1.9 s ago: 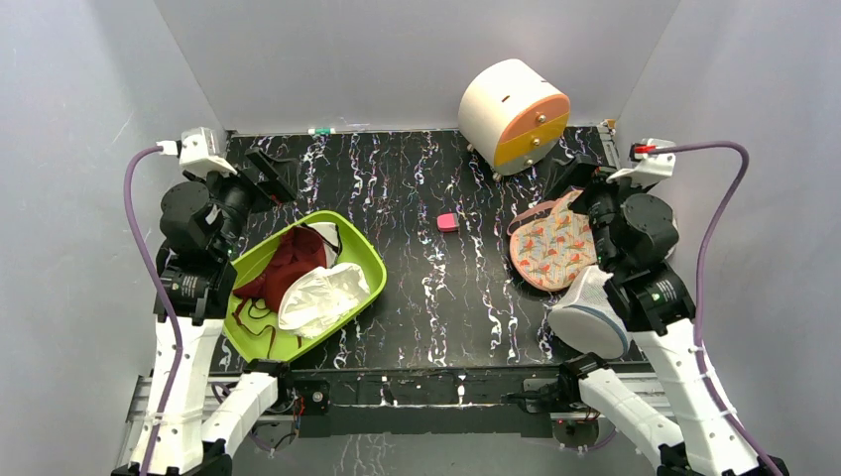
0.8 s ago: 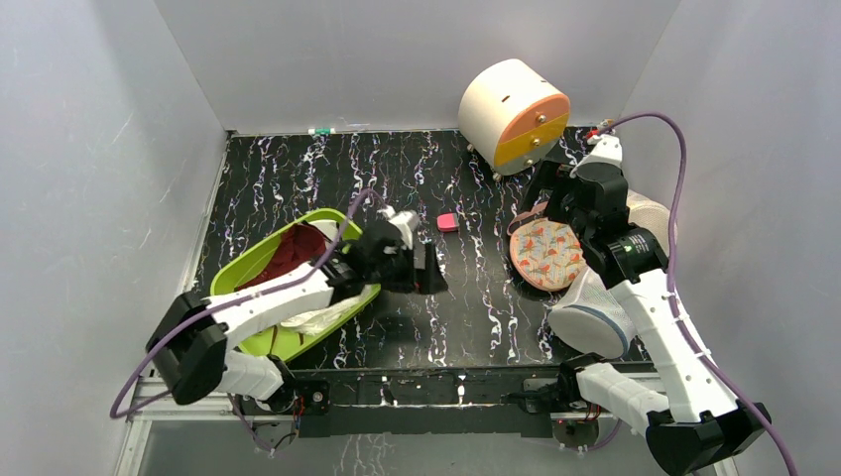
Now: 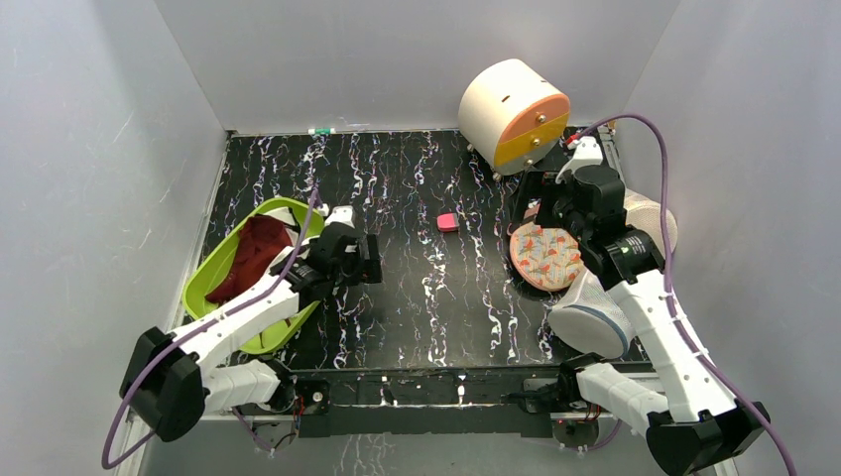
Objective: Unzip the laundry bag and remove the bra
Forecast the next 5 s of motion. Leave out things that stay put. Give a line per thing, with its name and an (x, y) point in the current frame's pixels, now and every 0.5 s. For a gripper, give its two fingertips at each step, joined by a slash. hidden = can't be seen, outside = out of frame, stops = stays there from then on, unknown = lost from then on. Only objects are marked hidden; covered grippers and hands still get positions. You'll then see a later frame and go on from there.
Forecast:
white mesh laundry bag: (594, 312) (594, 312) (594, 312) (594, 312) (594, 312) (591, 312) (594, 303) (540, 266) (499, 257) (475, 279) (463, 296)
robot's left gripper: (344, 272)/(380, 270) (382, 208)/(417, 215) (373, 165)/(412, 176) (357, 177)/(395, 189) (358, 176)/(396, 189) (360, 181)/(397, 194) (357, 181)/(395, 194) (350, 179)/(388, 192) (320, 169)/(362, 178) (298, 171)/(342, 175) (324, 174)/(366, 186)
robot's right gripper: (508, 200)/(547, 200) (501, 205)/(539, 205) (522, 213)/(563, 218) (548, 227)/(588, 242) (592, 255)/(626, 282) (592, 273)/(613, 292) (609, 271)/(609, 272) (538, 213)/(538, 213) (472, 269)/(472, 269) (418, 278)/(445, 265) (429, 220)/(465, 211)

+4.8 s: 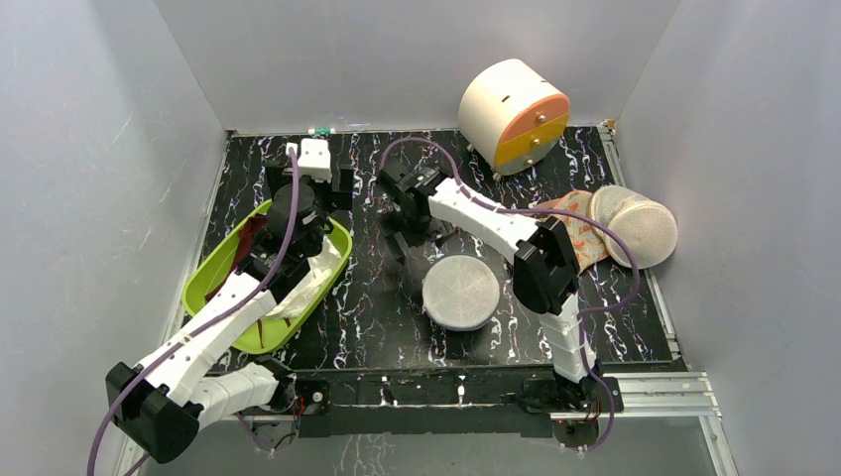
white mesh laundry bag: (461, 292) (466, 301) (471, 310) (446, 283) (417, 251) (399, 238) (389, 234) stops
robot's left gripper: (294, 170)/(339, 173) (350, 182)/(387, 200) (442, 236)/(459, 261) (467, 279)/(475, 291) (458, 268)/(458, 268) (391, 223)/(391, 223) (374, 212)/(374, 212) (377, 210)/(377, 210) (379, 209)/(379, 209) (381, 209)/(381, 209) (365, 220)/(380, 212)
robot's right gripper: (404, 263)/(436, 248) (454, 213)/(492, 206) (499, 206)/(541, 205) (495, 195)/(536, 195) (482, 201)/(522, 199) (461, 218)/(496, 212) (401, 274)/(421, 265) (381, 273)/(394, 269) (382, 261)/(389, 260) (387, 255)/(395, 255) (413, 231)/(431, 231)

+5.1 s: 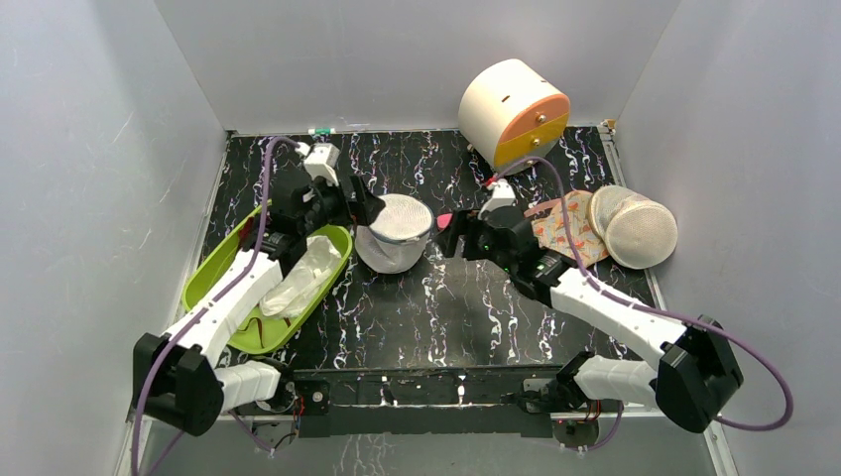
white mesh laundry bag: (394, 234) (394, 234) (395, 234) (396, 234) (395, 236) (398, 246) (407, 253) (410, 255) (410, 256) (412, 258) (418, 261)
robot's left gripper: (354, 200)/(385, 204) (389, 209)/(406, 236) (398, 216)/(411, 239) (400, 219)/(413, 243) (405, 231)/(410, 240) (410, 232)/(410, 233) (416, 236)/(416, 237) (417, 238)/(418, 238) (418, 239)/(419, 240) (420, 241)/(421, 241) (417, 234)/(428, 258)
robot's right gripper: (437, 237)/(462, 236) (447, 253)/(470, 253) (439, 259)/(460, 257) (423, 260)/(438, 261) (418, 257)/(429, 257) (420, 245)/(430, 244) (420, 238)/(427, 237) (420, 237)/(422, 237) (424, 240)/(424, 240) (449, 235)/(449, 235) (448, 242)/(448, 242)

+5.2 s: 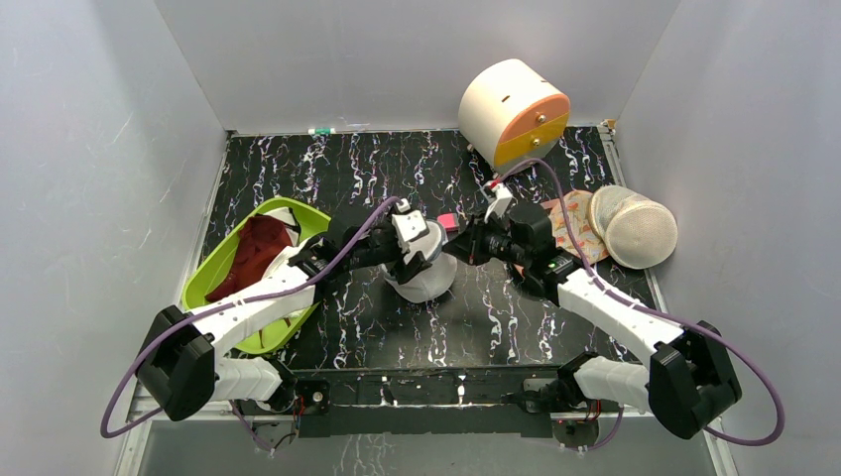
white mesh laundry bag: (420, 262) (412, 265) (412, 263) (414, 264) (414, 266) (419, 266) (427, 266) (432, 271) stops
robot's left gripper: (421, 236)/(433, 263) (426, 244)/(432, 261) stops

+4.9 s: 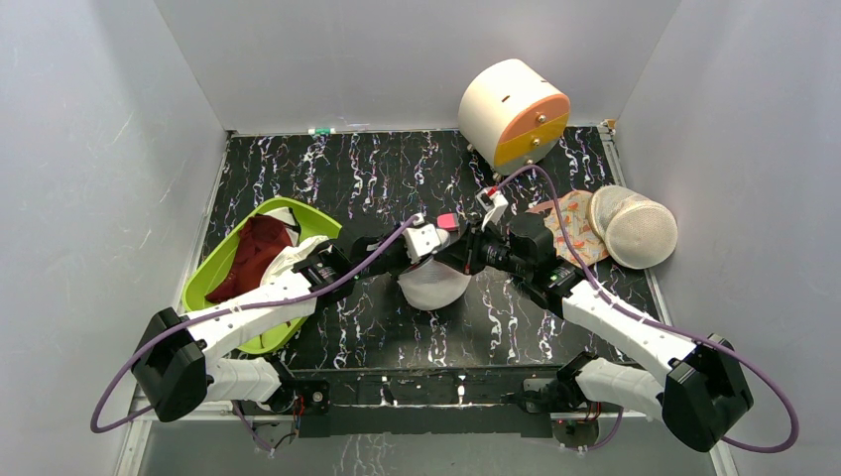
white mesh laundry bag: (434, 272) (435, 275) (433, 278) (426, 279) (427, 279) (425, 279) (422, 280) (424, 283) stops
robot's right gripper: (435, 256)/(435, 256) (448, 249)/(448, 249) (451, 252)/(451, 252) (436, 256)/(436, 256) (444, 252)/(444, 252) (444, 253)/(444, 253) (437, 255)/(437, 255) (451, 252)/(451, 252) (441, 260)/(441, 260) (441, 261)/(441, 261) (454, 255)/(454, 255)

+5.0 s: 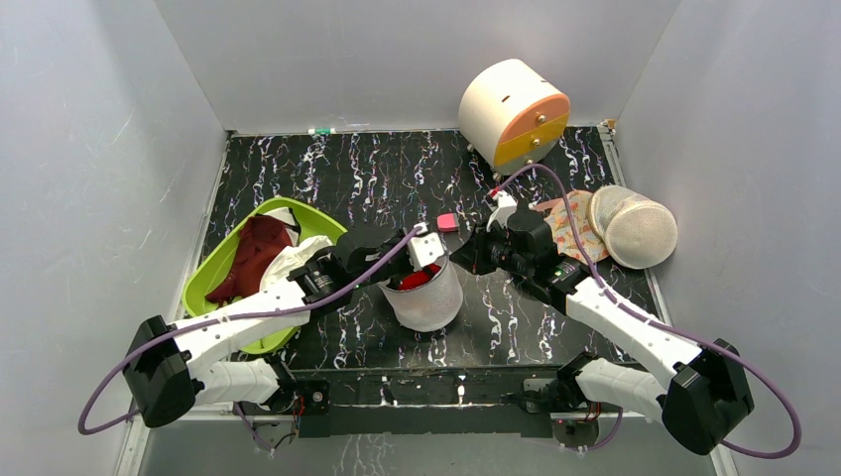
robot's left gripper: (429, 251)/(429, 251) (425, 246)/(425, 246) (423, 246)/(423, 246) (424, 257)/(424, 257) (427, 262)/(427, 262) (430, 263)/(430, 263) (422, 241)/(422, 241) (419, 236)/(419, 236) (420, 237)/(420, 237) (422, 244)/(422, 244) (422, 244)/(422, 244)
robot's right gripper: (452, 256)/(452, 256) (450, 255)/(450, 255) (444, 256)/(444, 256) (438, 254)/(438, 254) (437, 251)/(437, 251) (435, 251)/(435, 251) (442, 254)/(446, 250) (460, 246)/(493, 234) (441, 256)/(461, 232) (425, 249)/(437, 222) (421, 242)/(422, 236)

